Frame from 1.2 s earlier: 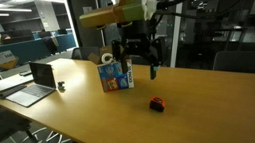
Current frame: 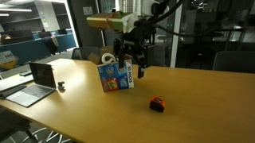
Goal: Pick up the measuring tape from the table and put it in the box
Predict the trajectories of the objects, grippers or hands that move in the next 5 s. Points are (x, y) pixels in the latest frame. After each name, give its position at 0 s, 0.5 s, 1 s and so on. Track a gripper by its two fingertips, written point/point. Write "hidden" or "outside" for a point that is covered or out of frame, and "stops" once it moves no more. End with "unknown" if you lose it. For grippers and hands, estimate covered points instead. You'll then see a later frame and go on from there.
orange and black measuring tape: (157, 104) (157, 104) (157, 104) (157, 104) (157, 104) (156, 104) (156, 104) (159, 100) (164, 75) (151, 57) (133, 44)
gripper: (142, 77)/(123, 69) (142, 81)/(129, 73) (148, 94)/(141, 84) (153, 99)/(151, 89) (154, 102)/(154, 93) (154, 110)/(154, 101) (154, 112)/(154, 104) (156, 110)/(155, 102) (167, 85)/(163, 78) (157, 51)/(153, 46) (132, 28)/(127, 23)

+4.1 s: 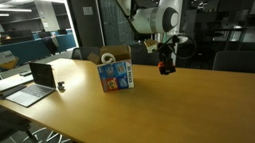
orange and black measuring tape: (165, 67) (146, 54) (128, 40) (112, 33) (108, 51) (114, 58) (117, 62) hidden hidden hidden hidden
gripper: (167, 76)/(163, 69) (152, 43)/(147, 38) (126, 28)/(121, 22) (113, 41)/(109, 34) (109, 58)/(105, 50) (112, 60)/(108, 52) (115, 58)/(109, 50) (125, 44)/(116, 40) (141, 18)/(128, 20) (145, 19)/(130, 21) (135, 42)/(119, 39)

